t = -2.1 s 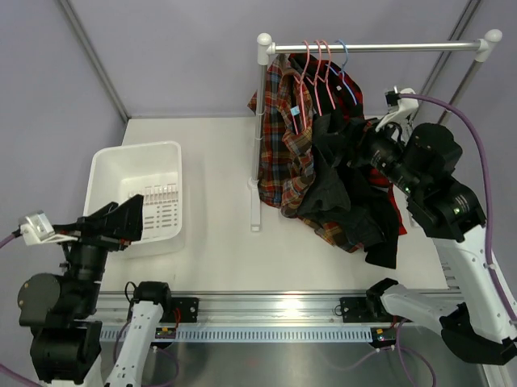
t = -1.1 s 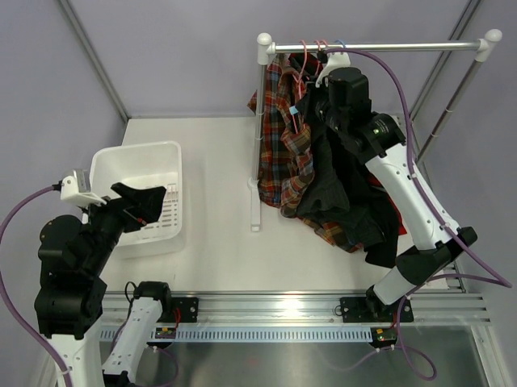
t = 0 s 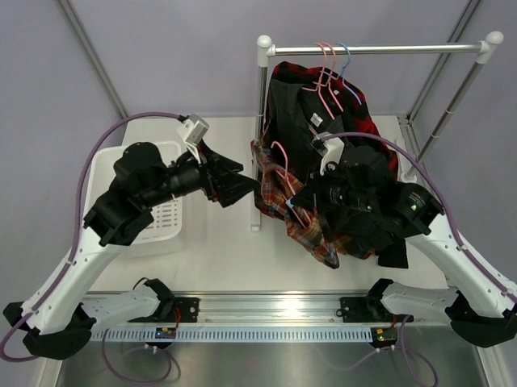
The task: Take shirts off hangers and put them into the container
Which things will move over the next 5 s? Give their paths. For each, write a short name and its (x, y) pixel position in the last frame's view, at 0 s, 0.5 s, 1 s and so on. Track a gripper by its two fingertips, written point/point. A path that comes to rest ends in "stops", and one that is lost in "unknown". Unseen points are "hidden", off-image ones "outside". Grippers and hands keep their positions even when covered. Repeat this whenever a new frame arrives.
brown plaid shirt: (297, 211) (301, 215) (299, 218) (294, 213) (291, 207) (294, 206) (288, 206) (279, 210) (273, 221) (268, 231) (267, 234)
pink wire hanger: (292, 192) (290, 196) (284, 194) (271, 178) (261, 165) (253, 155) (238, 150) (229, 157) (234, 170) (239, 183) (271, 162)
robot's left gripper: (243, 166)/(258, 181) (269, 172)/(282, 185) (287, 179)/(287, 179) (258, 141)/(258, 141) (254, 137)/(254, 137) (246, 132)/(246, 132) (211, 98)/(211, 98) (208, 120)/(208, 120) (221, 135)/(221, 135) (214, 135)/(215, 135) (104, 146)/(126, 151)
robot's right gripper: (293, 199)/(293, 199) (291, 207)/(291, 207) (283, 212)/(294, 205) (315, 229)/(333, 213) (316, 234)/(334, 220) (336, 229)/(336, 229) (377, 247)/(377, 247) (321, 216)/(341, 200) (249, 189)/(273, 171) (259, 192)/(259, 192) (285, 193)/(285, 193)

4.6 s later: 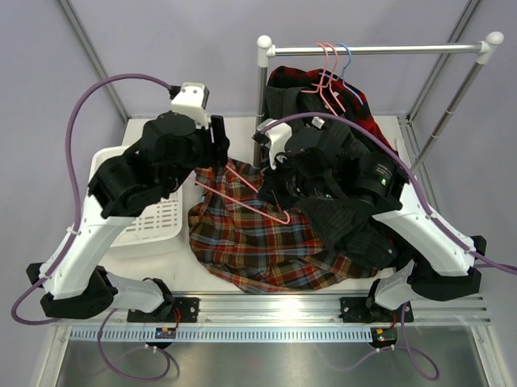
pink wire hanger: (241, 187) (282, 152) (426, 106) (419, 127) (417, 146) (433, 138) (408, 124) (396, 106) (401, 100) (411, 99) (422, 99)
robot's left gripper: (203, 137)/(226, 140) (107, 157)/(128, 163) (221, 189)/(246, 194) (221, 195)/(246, 199) (217, 195)/(242, 200) (221, 196)/(246, 201) (217, 201)/(242, 206) (213, 205)/(237, 211) (215, 208)/(240, 214) (217, 208)/(241, 214) (223, 209)/(246, 214)
robot's right gripper: (259, 194)/(259, 194) (316, 186)/(316, 186) (441, 161)/(441, 161) (416, 180)/(416, 180) (424, 205)/(424, 205) (429, 191)/(429, 191) (405, 171)/(405, 171) (391, 143)/(391, 143) (400, 134)/(400, 134) (405, 139)/(405, 139) (417, 139)/(417, 139)

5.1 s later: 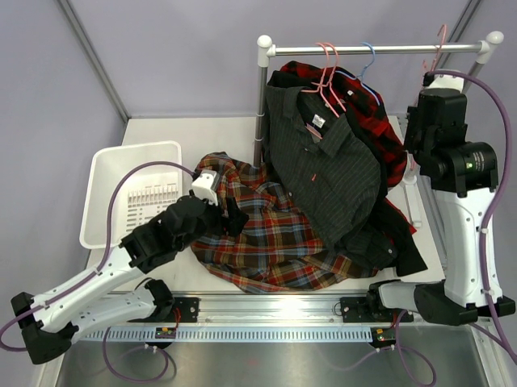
brown plaid shirt: (267, 234) (267, 234) (267, 234) (267, 234) (268, 236) (267, 228) (174, 163) (98, 135) (91, 111) (125, 137) (142, 198)
pink wire hanger: (425, 98) (431, 107) (425, 107) (428, 100) (427, 101) (426, 108) (423, 113) (419, 111) (424, 104) (422, 102) (427, 101)
robot's left gripper: (224, 210)/(247, 216) (223, 211)/(245, 217) (228, 216)/(254, 223) (234, 231)/(260, 237) (263, 220)/(274, 223) (257, 195)/(257, 195) (78, 69)/(78, 69) outside outside (57, 71)/(57, 71) (118, 169)/(118, 169)
robot's right gripper: (421, 135)/(421, 135) (431, 149)/(431, 149) (413, 150)/(454, 160) (410, 175)/(450, 186) (398, 185)/(435, 189) (392, 194)/(427, 194) (381, 200)/(413, 196) (366, 205)/(395, 199) (354, 203)/(382, 196) (352, 205)/(380, 197) (356, 211)/(384, 201)

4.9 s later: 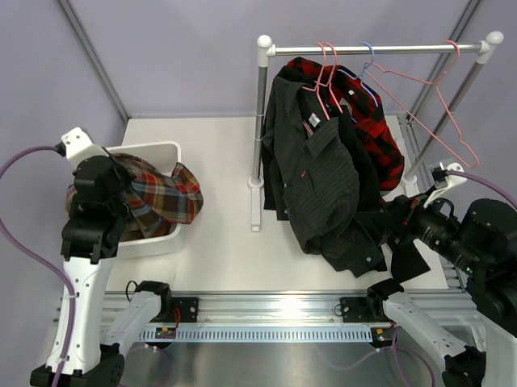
pink wire hanger: (428, 102) (422, 95) (421, 97) (421, 101) (423, 103) (424, 104) (425, 107) (424, 110) (425, 110) (420, 110) (420, 109)
robot's left gripper: (114, 162)/(114, 162) (93, 186)/(93, 186) (71, 191)/(71, 191) (51, 187)/(51, 187) (142, 183)/(142, 183) (156, 209)/(161, 195) (133, 176)/(149, 161) (173, 205)/(191, 198) (165, 211)/(174, 208) (169, 213)/(170, 212) (146, 190)/(161, 180)
robot's right gripper: (356, 211)/(384, 201) (362, 195)/(390, 184) (351, 183)/(379, 174) (336, 161)/(365, 155) (339, 138)/(370, 131) (324, 145)/(354, 137) (311, 143)/(343, 135) (304, 132)/(336, 125) (307, 131)/(339, 123) (304, 113)/(315, 101) (329, 133)/(324, 121)

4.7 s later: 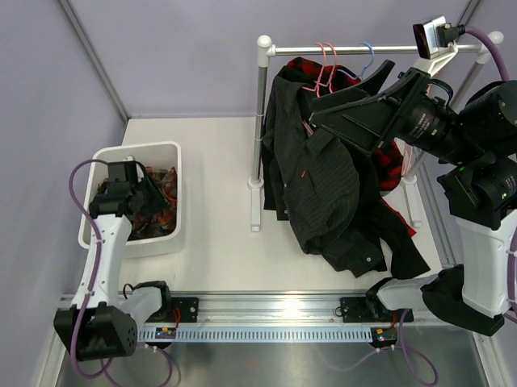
pink wire hanger: (418, 110) (421, 109) (424, 107) (425, 106) (425, 106) (426, 104) stops
dark grey pinstriped shirt: (320, 181) (321, 180) (321, 180) (320, 181) (320, 176) (320, 183) (323, 213) (321, 224) (312, 223) (303, 220) (293, 217)
pink wire hanger: (316, 100) (316, 100) (317, 100) (316, 100) (315, 93) (311, 106) (307, 159) (300, 186) (288, 185) (273, 176) (258, 167)
robot's left gripper: (160, 207)/(168, 202) (147, 191)/(162, 181) (153, 182)/(171, 173) (158, 179)/(176, 171) (168, 174)/(185, 169) (204, 161)/(218, 166) (264, 150)/(278, 162) (290, 154)/(303, 168) (298, 157)/(307, 166) (291, 144)/(291, 144) (253, 128)/(253, 128)
robot's right gripper: (315, 115)/(313, 102) (325, 136)/(329, 122) (302, 127)/(321, 123) (315, 111)/(332, 107) (316, 106)/(316, 106) (318, 107)/(318, 107) (312, 175)/(312, 175) (309, 199)/(309, 199) (303, 198)/(303, 198) (296, 203)/(315, 190) (321, 220)/(339, 206)

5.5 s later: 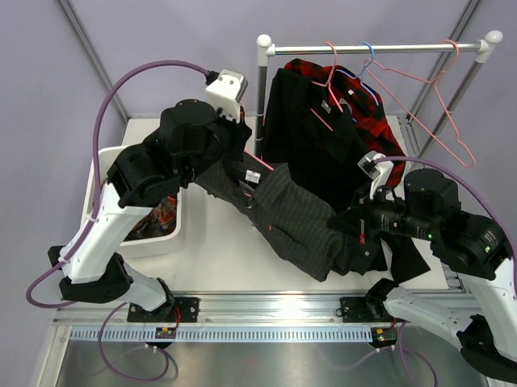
dark grey pinstriped shirt: (289, 217) (289, 202) (277, 202) (267, 214) (266, 225) stops
pink wire hanger: (251, 164) (247, 147) (242, 150) (233, 163) (249, 174) (277, 153) (306, 132) (311, 117) (343, 116) (341, 126) (302, 115)
robot's left gripper: (248, 129)/(248, 129) (215, 95)/(215, 95) (209, 107)/(209, 107) (209, 118)/(209, 118) (235, 128)/(235, 128) (219, 126)/(244, 131) (185, 140)/(216, 146) (226, 208)/(255, 213) (231, 216)/(258, 220) (235, 224)/(259, 224) (253, 221)/(253, 221)
robot's right gripper: (328, 221)/(328, 221) (347, 226)/(347, 226) (348, 221)/(348, 221) (312, 197)/(332, 188) (269, 197)/(284, 183) (286, 204)/(286, 204) (343, 192)/(343, 192) (349, 173)/(349, 173) (369, 177)/(369, 177) (375, 184)/(375, 184) (321, 162)/(321, 162)

